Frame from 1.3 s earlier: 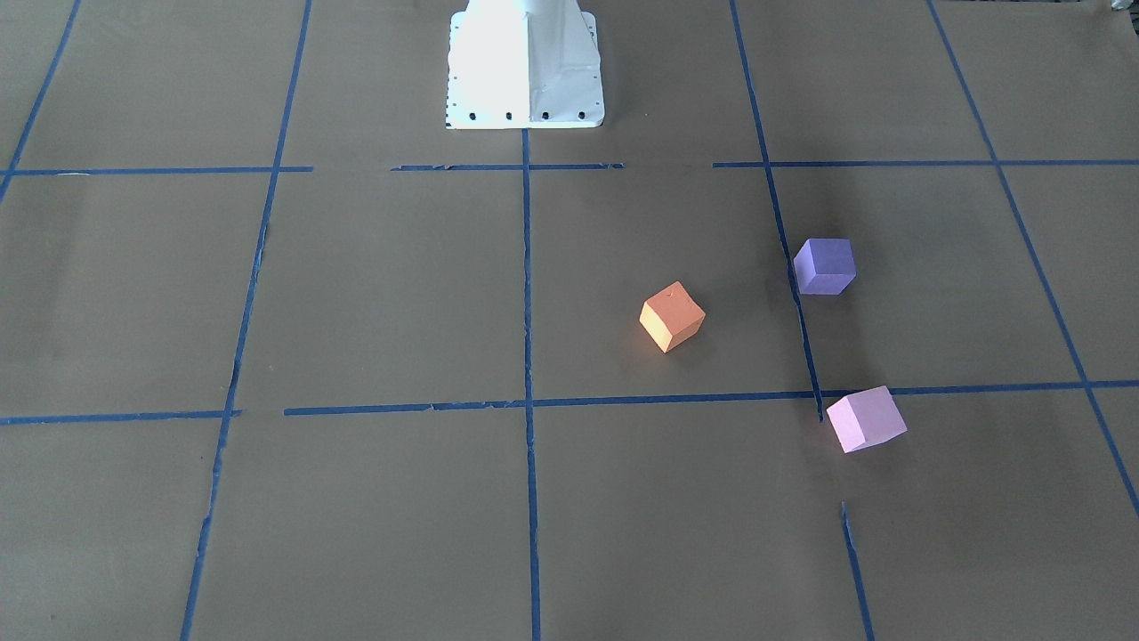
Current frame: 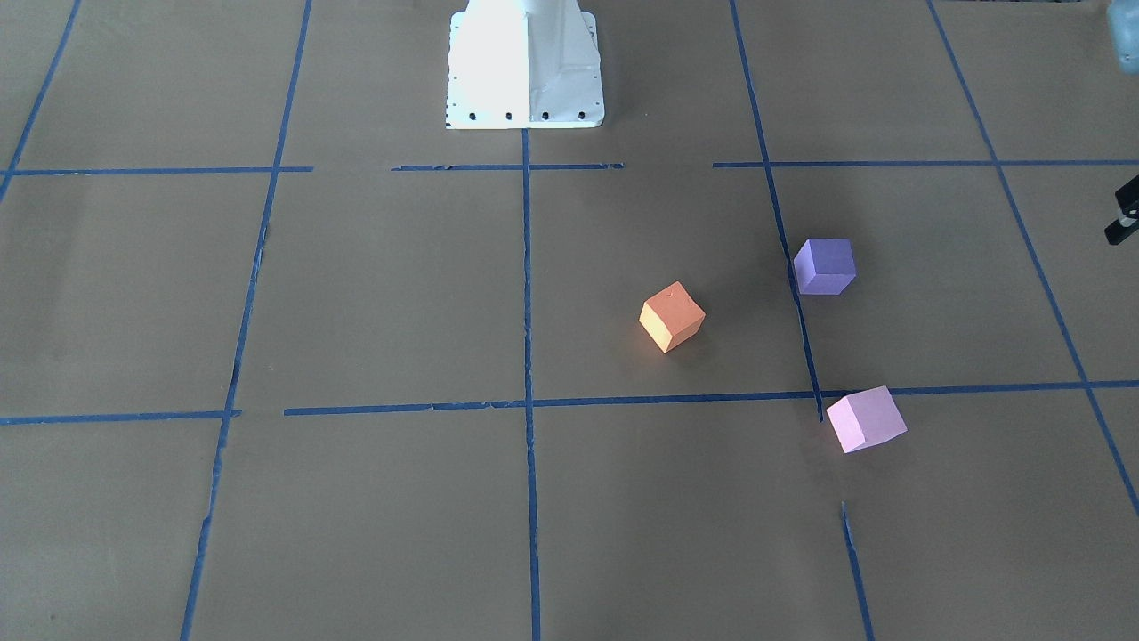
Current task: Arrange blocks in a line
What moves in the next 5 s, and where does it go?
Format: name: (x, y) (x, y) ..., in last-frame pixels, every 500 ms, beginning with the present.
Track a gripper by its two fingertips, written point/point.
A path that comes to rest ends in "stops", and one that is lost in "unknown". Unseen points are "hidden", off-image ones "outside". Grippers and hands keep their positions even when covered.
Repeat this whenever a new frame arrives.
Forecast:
orange block: (671, 317) (671, 317) (671, 317) (671, 317) (671, 317) (671, 317) (671, 317) (671, 317) (668, 305) (699, 295) (790, 300)
robot's left gripper: outside/(1067, 247) (935, 269)/(863, 262) (800, 277)/(731, 282) (729, 279)/(667, 297) (700, 283)/(643, 301) (695, 295)/(638, 313) (699, 307)/(644, 325) (701, 316)/(647, 335) (686, 319)/(651, 330) (695, 290)/(659, 297) (802, 311)/(761, 313)

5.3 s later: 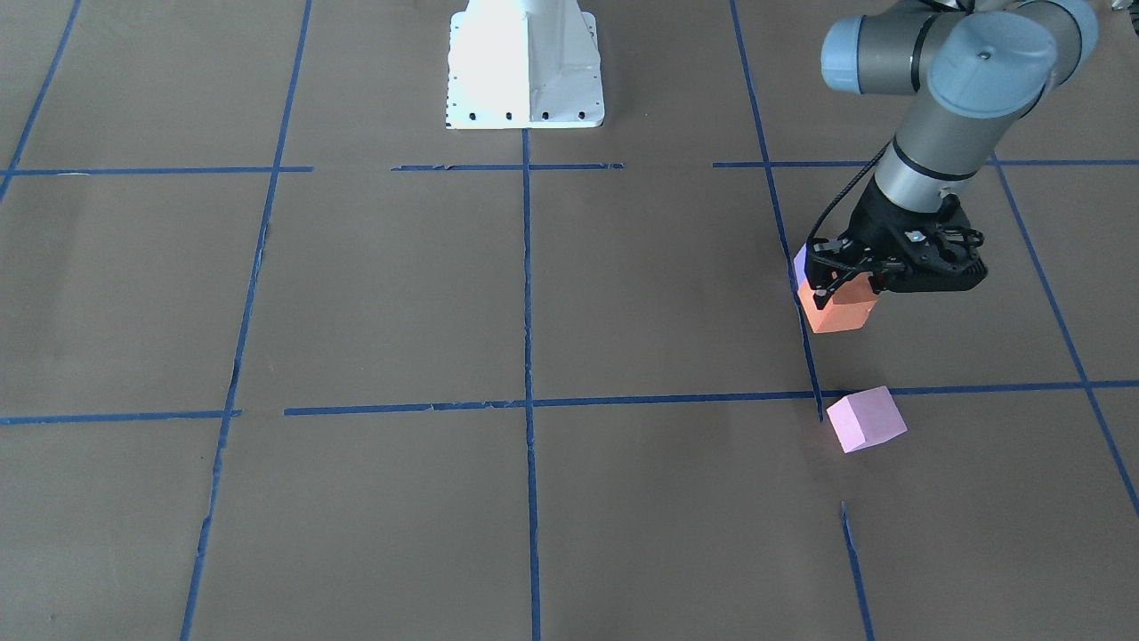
orange block: (838, 303) (847, 319) (853, 333) (846, 335) stops
robot's left gripper: (860, 306)/(821, 307) (880, 316)/(845, 318) (876, 342)/(841, 344) (869, 349)/(834, 349) (858, 345)/(824, 344) (863, 341)/(829, 340) (867, 339)/(833, 337) (872, 335)/(819, 333) (871, 327)/(809, 323) (933, 308)/(860, 301) (1125, 305)/(1032, 296)

